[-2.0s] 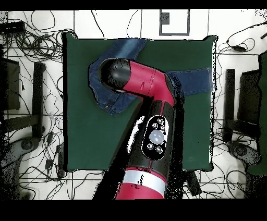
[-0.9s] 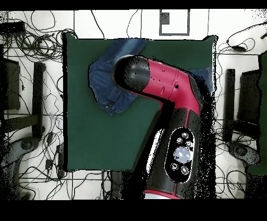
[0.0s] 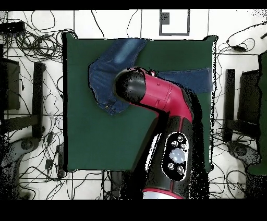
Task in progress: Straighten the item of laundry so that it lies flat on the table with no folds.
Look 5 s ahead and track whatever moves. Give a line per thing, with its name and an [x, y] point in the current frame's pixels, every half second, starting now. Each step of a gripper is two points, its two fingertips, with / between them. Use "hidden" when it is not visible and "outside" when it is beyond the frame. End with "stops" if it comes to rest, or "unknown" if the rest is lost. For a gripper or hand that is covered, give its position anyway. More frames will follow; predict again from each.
gripper: [141, 71]/[150, 72] [139, 73]/[149, 74] [132, 71]/[141, 73] [122, 71]/[132, 72] [122, 71]/[132, 73] [127, 76]/[136, 78] [128, 82]/[137, 84] [124, 84]/[132, 85] [118, 82]/[127, 82] [117, 78]/[126, 79] [122, 78]/[131, 80]

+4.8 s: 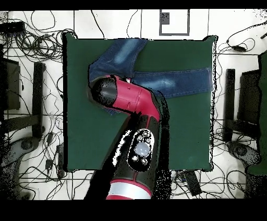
gripper: [119, 79]/[128, 80] [124, 78]/[134, 79] [120, 77]/[129, 79] [111, 75]/[119, 78] [113, 74]/[121, 78] [117, 74]/[125, 78] [119, 75]/[127, 80] [121, 76]/[129, 81] [124, 78]/[131, 83] [124, 79]/[131, 84] [121, 81]/[129, 85]

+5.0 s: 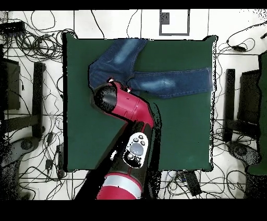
gripper: [121, 81]/[129, 85] [119, 82]/[126, 86] [120, 79]/[127, 84] [120, 81]/[127, 85] [120, 87]/[127, 91] [117, 89]/[124, 93] [114, 87]/[122, 92] [114, 88]/[121, 92] [114, 88]/[121, 92] [114, 90]/[121, 94] [110, 91]/[118, 95]

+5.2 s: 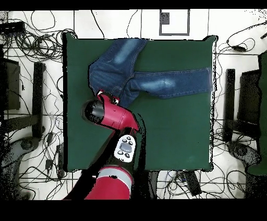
gripper: [110, 91]/[117, 95] [110, 91]/[117, 95] [112, 92]/[119, 96] [114, 92]/[121, 96] [114, 91]/[121, 96] [113, 91]/[120, 95] [114, 91]/[121, 96] [117, 94]/[117, 94] stops

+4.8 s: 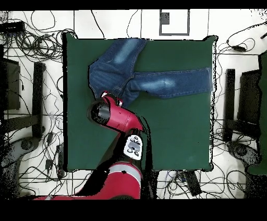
gripper: [117, 95]/[117, 95] [114, 95]/[114, 95] [109, 97]/[109, 97] [104, 96]/[111, 99] [104, 96]/[111, 99] [104, 96]/[111, 99] [105, 95]/[112, 99] [110, 94]/[117, 98] [115, 93]/[121, 98] stops

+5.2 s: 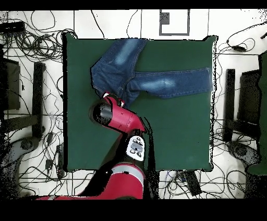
blue jeans: [139, 79] [139, 79] [139, 79] [138, 79] [137, 80] [135, 80] [133, 81] [133, 81] [135, 81] [135, 82] [133, 85]
gripper: [118, 95]/[118, 95] [119, 95]/[119, 95] [119, 95]/[119, 95] [115, 97]/[115, 97] [109, 97]/[109, 97] [106, 99]/[106, 99] [104, 102]/[104, 102] [105, 102]/[105, 102] [111, 105]/[111, 105] [114, 108]/[114, 108] [111, 114]/[111, 114]

